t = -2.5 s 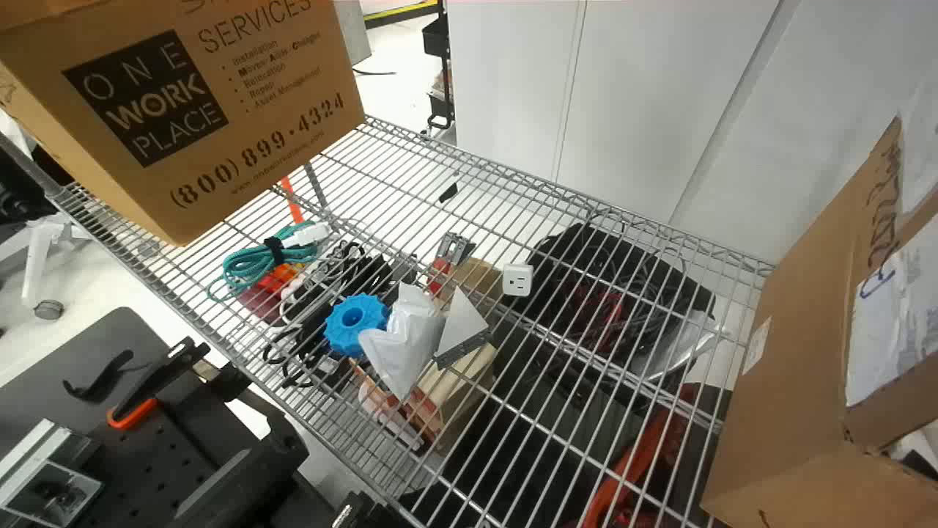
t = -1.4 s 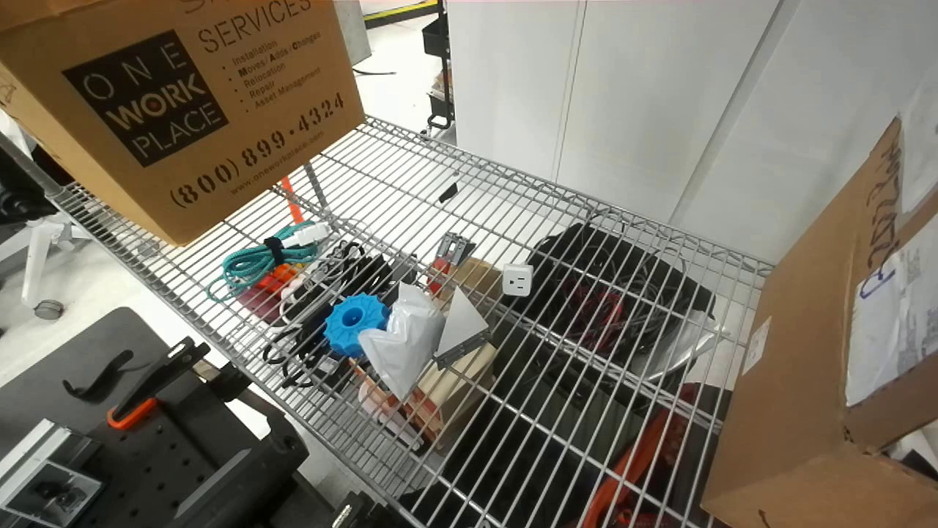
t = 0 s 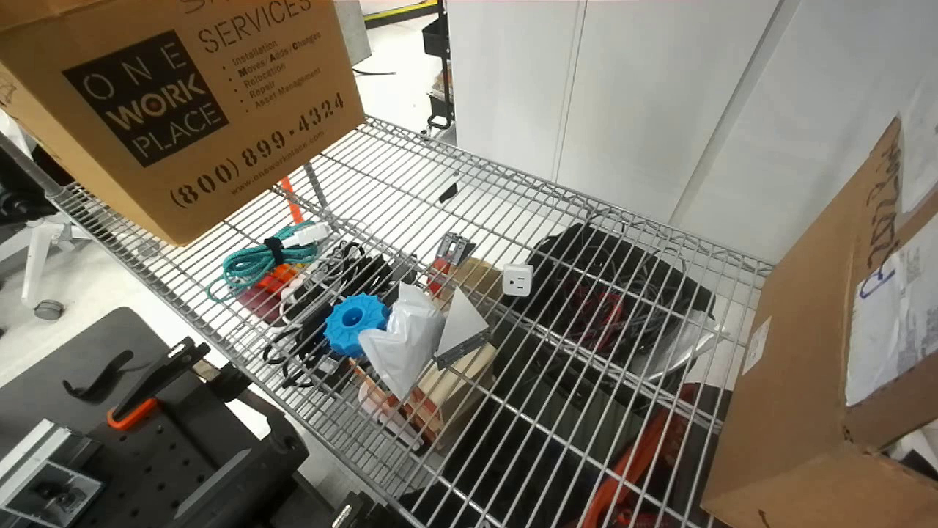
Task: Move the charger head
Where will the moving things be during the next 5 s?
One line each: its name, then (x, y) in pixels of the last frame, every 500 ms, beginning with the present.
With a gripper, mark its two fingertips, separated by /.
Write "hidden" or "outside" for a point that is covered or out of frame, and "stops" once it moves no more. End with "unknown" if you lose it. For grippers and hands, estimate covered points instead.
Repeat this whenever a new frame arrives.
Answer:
gripper: outside (155, 183)/(57, 113) (325, 177)/(225, 144) (359, 187)/(269, 161) (360, 196)/(269, 170) (405, 219)/(316, 198) (488, 239)/(411, 222) (543, 275)/(466, 254) (560, 262)/(489, 248) (550, 260)/(486, 248) (545, 279)/(484, 266)

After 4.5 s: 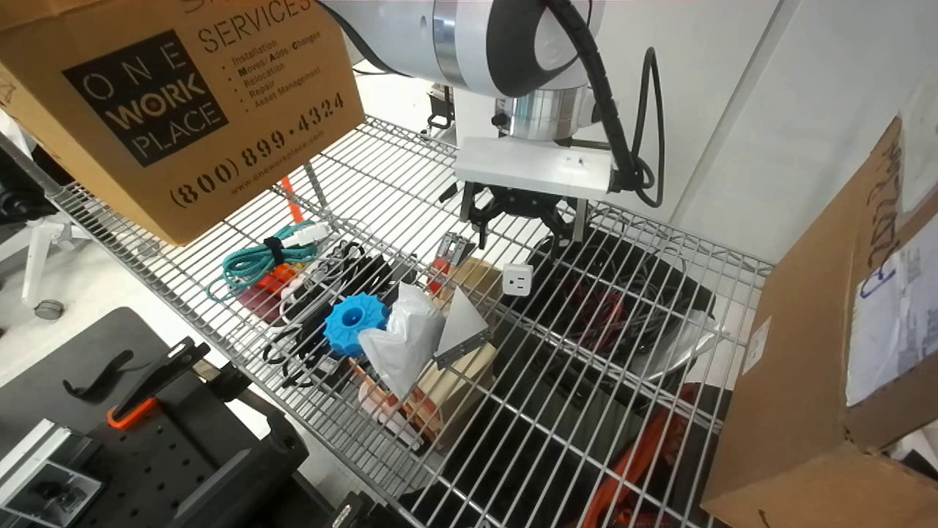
white cube charger head: (517, 280) (517, 280) (516, 277) (510, 260) (488, 210) (451, 188) (459, 193) (462, 193) (440, 229) (440, 242) (439, 269)
gripper: (550, 260)/(486, 249) (545, 280)/(484, 267) (530, 294)/(491, 284) (531, 283)/(500, 275) (508, 233)/(476, 227) (465, 207)/(434, 204) (472, 213)/(443, 212) (475, 211)/(447, 211) (451, 250)/(421, 247) (460, 256)/(423, 253) (477, 246)/(415, 241)

